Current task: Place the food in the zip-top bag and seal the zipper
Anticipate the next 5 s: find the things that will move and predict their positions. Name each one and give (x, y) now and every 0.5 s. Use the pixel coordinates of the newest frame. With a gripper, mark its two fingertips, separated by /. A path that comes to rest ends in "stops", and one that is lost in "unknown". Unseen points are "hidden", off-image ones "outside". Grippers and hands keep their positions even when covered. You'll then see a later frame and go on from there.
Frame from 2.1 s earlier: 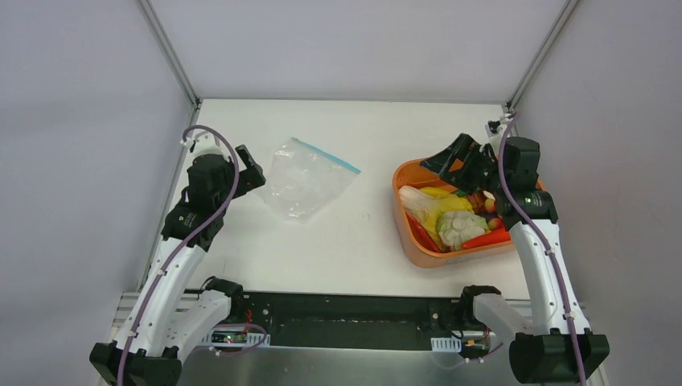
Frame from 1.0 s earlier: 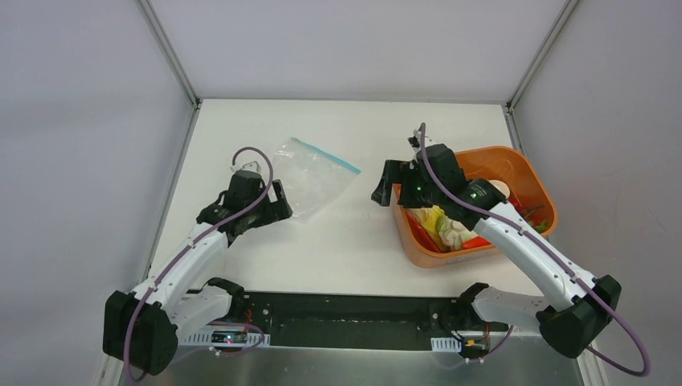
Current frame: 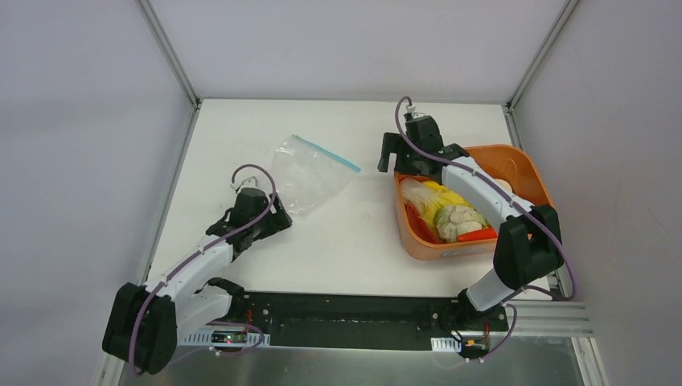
clear zip-top bag with blue zipper: (308, 177) (308, 177) (308, 182) (311, 195) (318, 217) (321, 226) (319, 226) (316, 226) (313, 225) stops
robot's left gripper: (269, 227)/(291, 218) (277, 208)/(296, 194) (289, 204)/(292, 201) (285, 217)/(285, 217) (284, 242)/(286, 242) (264, 238)/(283, 233) (269, 234)/(287, 230) (274, 231)/(292, 228) (270, 232)/(290, 227) (265, 247)/(284, 241) (267, 246)/(285, 241)
robot's right gripper: (379, 166)/(407, 169) (379, 169)/(404, 172) (379, 183)/(399, 188) (360, 197)/(376, 200) (343, 203)/(360, 202) (349, 212)/(364, 210) (350, 221)/(361, 220) (351, 220)/(351, 220) (346, 220)/(357, 219) (343, 227)/(352, 226) (341, 228)/(343, 228)

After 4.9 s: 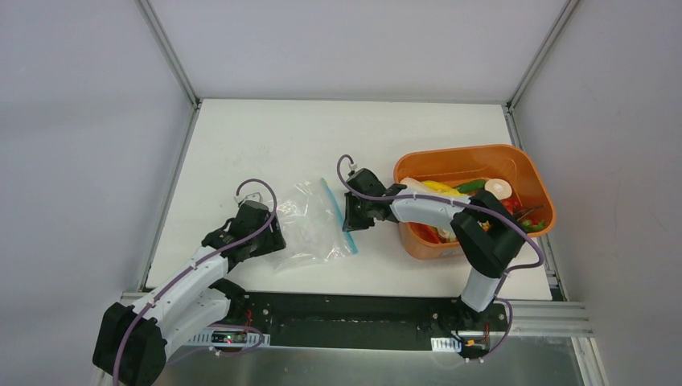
clear zip-top bag with blue zipper: (310, 226) (309, 225) (309, 218) (308, 210) (306, 212) (306, 215) stops
robot's left gripper: (267, 246)/(285, 241) (267, 246)/(285, 241) (267, 247)/(285, 242) (264, 234)/(284, 228) (288, 207)/(307, 204) (322, 203)/(341, 202) (322, 204)/(339, 203) (328, 204)/(334, 203) (327, 205)/(327, 205) (324, 203)/(324, 203) (320, 209)/(322, 209)
robot's right gripper: (344, 229)/(346, 229) (338, 229)/(342, 229) (344, 235)/(344, 235) (341, 216)/(341, 216) (338, 220)/(338, 220) (334, 225)/(334, 225) (333, 227)/(333, 227) (331, 229)/(331, 229) (327, 232)/(334, 228) (338, 214)/(354, 211) (335, 213)/(335, 213)

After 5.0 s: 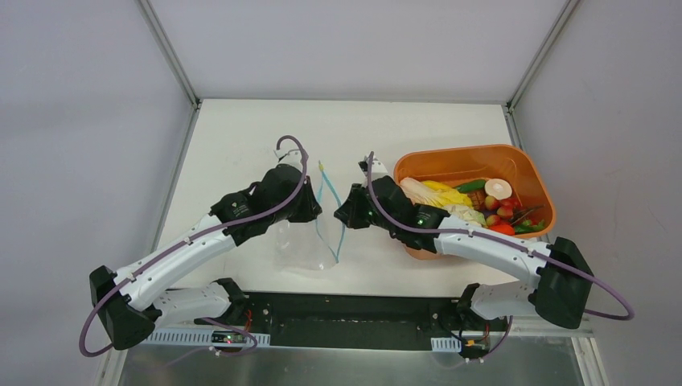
robot's left gripper: (320, 208)/(322, 208) (311, 207)/(323, 208) (314, 212)/(315, 212) (289, 203)/(289, 203) (312, 206)/(312, 206) stops
robot's right gripper: (336, 213)/(336, 213) (333, 211)/(333, 211) (333, 207)/(333, 207) (347, 212)/(347, 212) (339, 215)/(339, 215) (331, 215)/(347, 214) (377, 180)/(402, 183) (449, 178)/(476, 194) (453, 199)/(482, 217) (448, 209)/(473, 223) (448, 198)/(462, 208)

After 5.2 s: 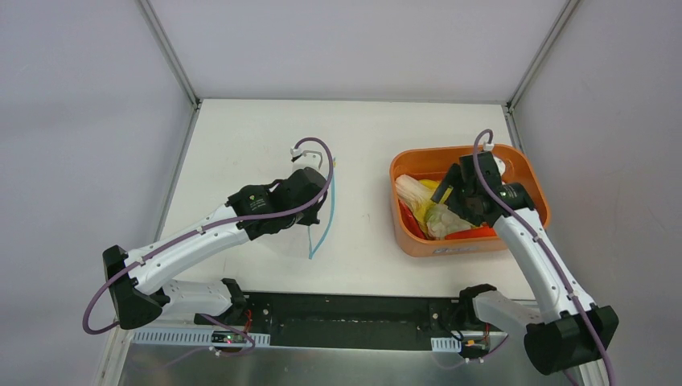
white cauliflower with green leaves: (450, 220) (450, 220) (450, 220) (453, 219) (449, 215) (441, 214) (439, 220) (438, 221) (437, 219) (432, 200) (409, 188)
robot's left gripper: (314, 209)/(314, 209) (314, 210)/(314, 210) (312, 211)/(313, 211) (314, 212)/(314, 212) (313, 212)/(314, 212) (314, 212)/(314, 212) (315, 214)/(315, 214) (315, 214)/(315, 214) (315, 215)/(316, 215) (315, 215)/(316, 215) (327, 214)/(327, 215)
robot's right gripper: (436, 199)/(462, 214) (432, 214)/(465, 225) (438, 218)/(456, 223) (447, 210)/(452, 212) (450, 195)/(453, 196) (430, 197)/(451, 205) (434, 196)/(464, 210) (432, 206)/(453, 216) (441, 209)/(444, 211) (453, 184)/(458, 187) (416, 176)/(420, 178)

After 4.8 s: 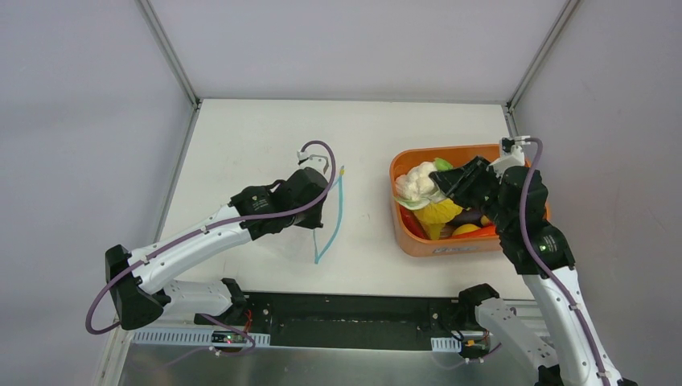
clear zip-top bag with blue zipper: (303, 218) (316, 216) (319, 216) (320, 216) (320, 214) (319, 213) (320, 213) (324, 213) (326, 216) stops
white cauliflower with green leaves: (422, 184) (388, 194) (368, 205) (358, 208) (357, 205) (358, 203) (358, 210) (358, 217) (347, 221) (342, 225) (331, 229)
robot's left gripper: (321, 215)/(321, 215) (335, 215)/(335, 215) (340, 216)/(340, 216) (340, 214)/(340, 214) (342, 211)/(343, 211) (342, 210)/(342, 210) (335, 210)/(336, 210) (334, 210)/(334, 210) (333, 208)/(333, 208) (333, 205)/(333, 205) (325, 202)/(325, 202)
robot's right gripper: (433, 174)/(438, 177) (395, 182)/(398, 183) (366, 195)/(368, 195) (361, 196)/(364, 196) (363, 193)/(365, 192) (366, 190)/(367, 189) (362, 198)/(365, 197) (359, 203)/(364, 202) (351, 210)/(357, 207) (337, 220)/(352, 209) (338, 213)/(358, 198)

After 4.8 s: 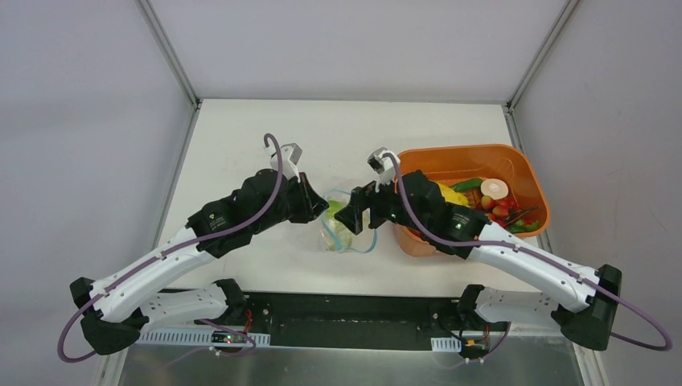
clear zip-top bag with blue zipper: (332, 219) (325, 222) (323, 221) (307, 218) (296, 217) (300, 220) (302, 221) stops
white cauliflower with green leaves: (339, 225) (315, 239) (312, 241) (295, 239) (284, 238) (287, 241) (288, 243) stops
green chili pepper: (465, 186) (465, 186) (465, 186) (465, 186) (465, 186) (465, 186) (465, 186) (465, 185) (465, 179) (453, 177) (435, 189)
robot's left gripper: (328, 203)/(328, 203) (323, 203)/(324, 203) (322, 206)/(322, 206) (288, 201)/(289, 201) (284, 203)/(284, 203) (303, 204)/(303, 204) (305, 203)/(305, 203) (305, 201)/(305, 201) (306, 203)/(306, 203) (308, 207)/(309, 207) (311, 209)/(311, 209)
robot's right gripper: (336, 214)/(357, 200) (352, 211)/(373, 203) (361, 221)/(362, 221) (334, 206)/(334, 206) (331, 200)/(347, 199) (442, 148)/(468, 164) (462, 167)/(480, 189) (459, 180)/(468, 193) (465, 169)/(469, 176) (446, 168)/(450, 174) (419, 184)/(423, 187)

